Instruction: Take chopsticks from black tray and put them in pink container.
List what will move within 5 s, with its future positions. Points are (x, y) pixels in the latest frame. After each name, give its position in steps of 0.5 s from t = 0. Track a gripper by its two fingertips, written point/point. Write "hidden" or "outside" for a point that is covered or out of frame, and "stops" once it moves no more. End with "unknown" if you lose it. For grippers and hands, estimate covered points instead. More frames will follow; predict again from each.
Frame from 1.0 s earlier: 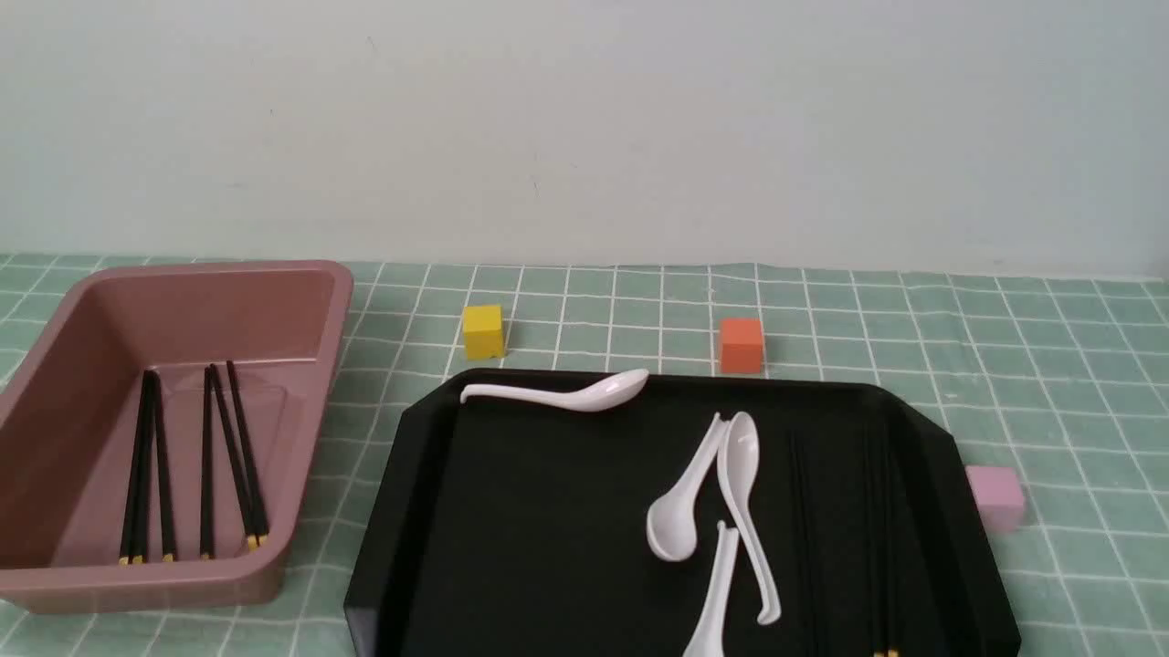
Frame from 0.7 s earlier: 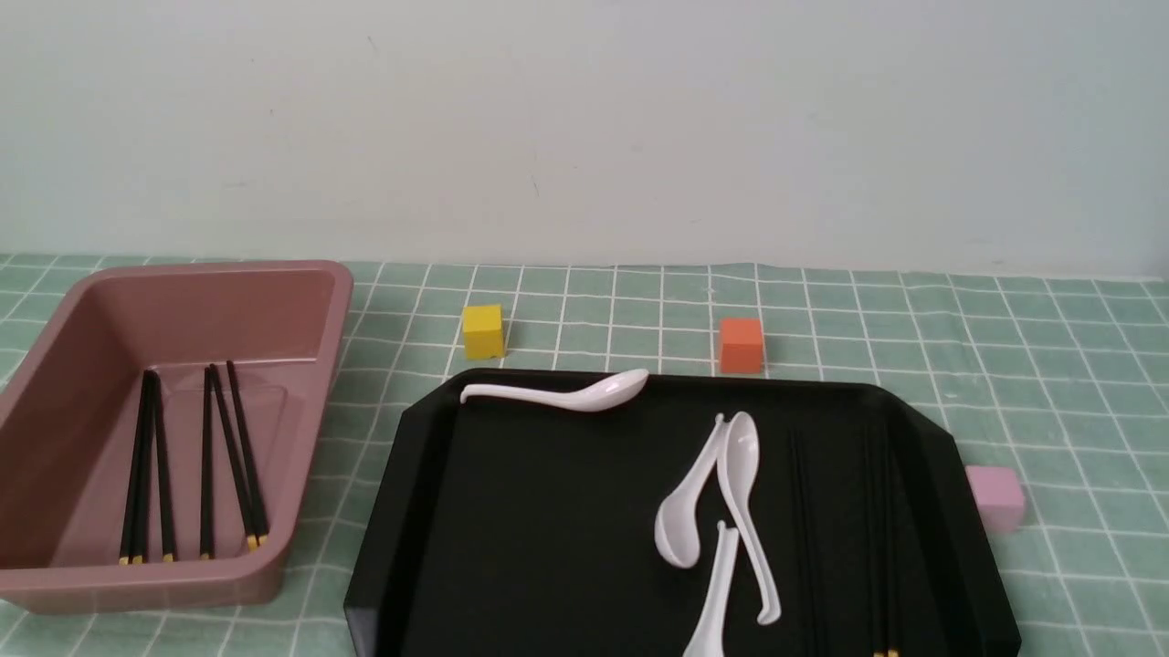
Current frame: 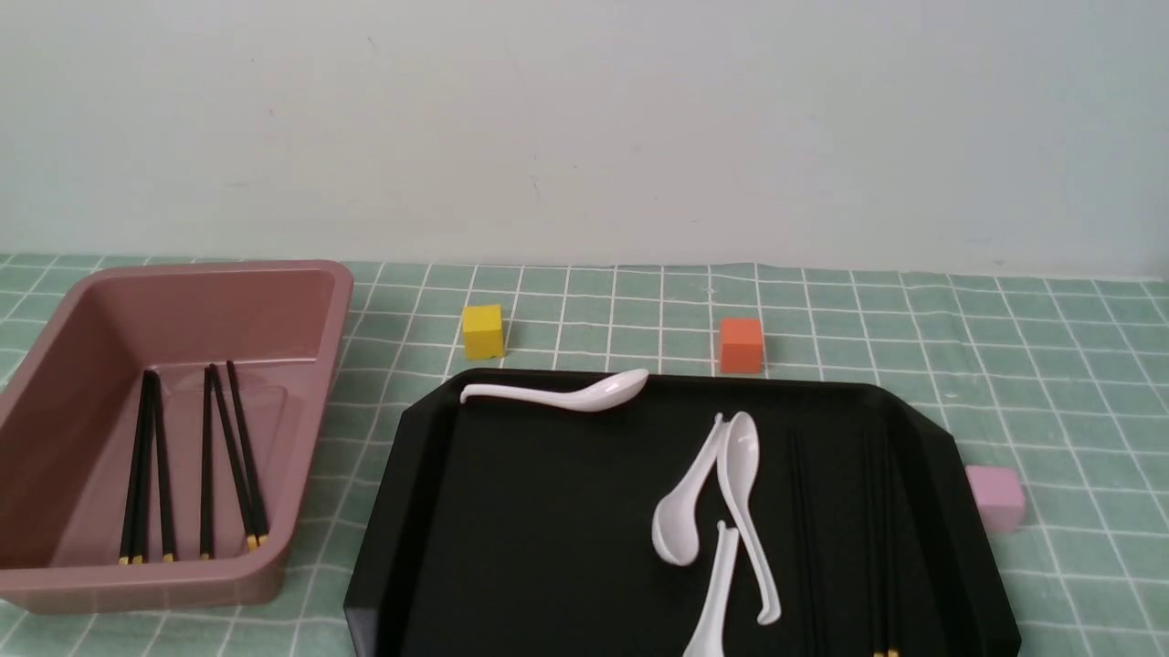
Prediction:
pair of black chopsticks: (807, 549) (807, 549) (807, 549) (807, 549) (807, 549) (807, 549) (807, 549) (729, 447) (347, 214) (190, 340) (212, 458)
robot's right gripper: outside outside outside (1064, 655)/outside (808, 645)/(846, 646) (779, 649)/(833, 650) outside (797, 505)/(817, 505) (270, 316)/(290, 317) (166, 429)/(211, 419) (238, 421)/(253, 417)

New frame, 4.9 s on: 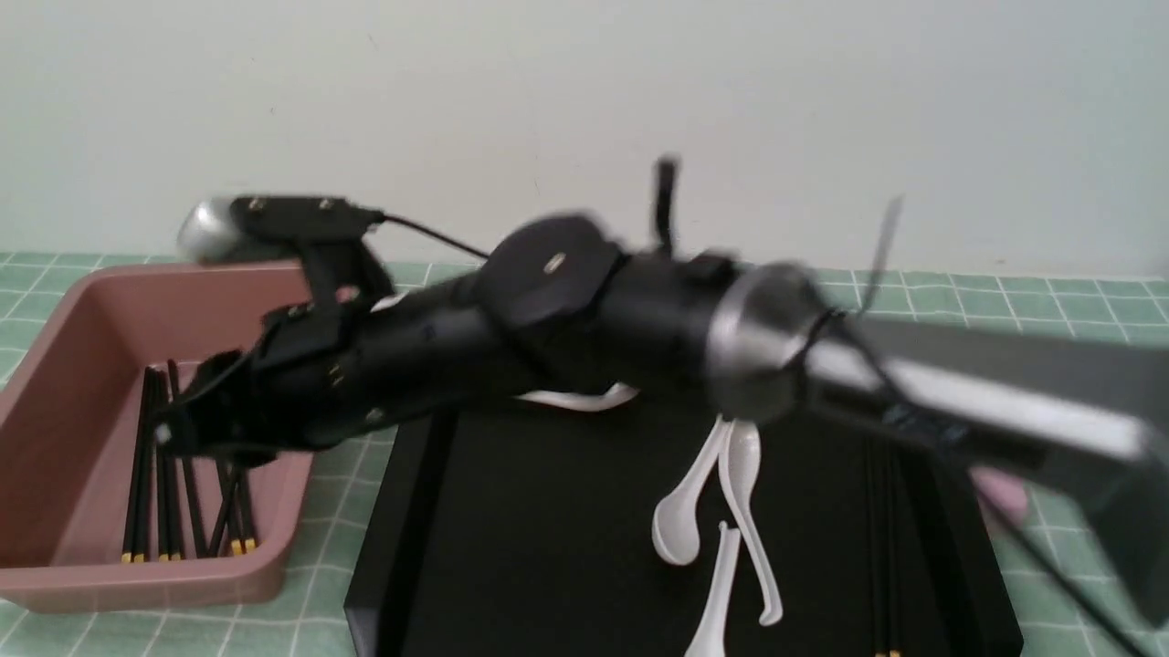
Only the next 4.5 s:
robot's right gripper: (160, 436)/(195, 427) (607, 364)/(607, 364) (1016, 457)/(1017, 456) (1118, 534)/(1119, 532) (1116, 536)/(1119, 532) outside outside outside stops

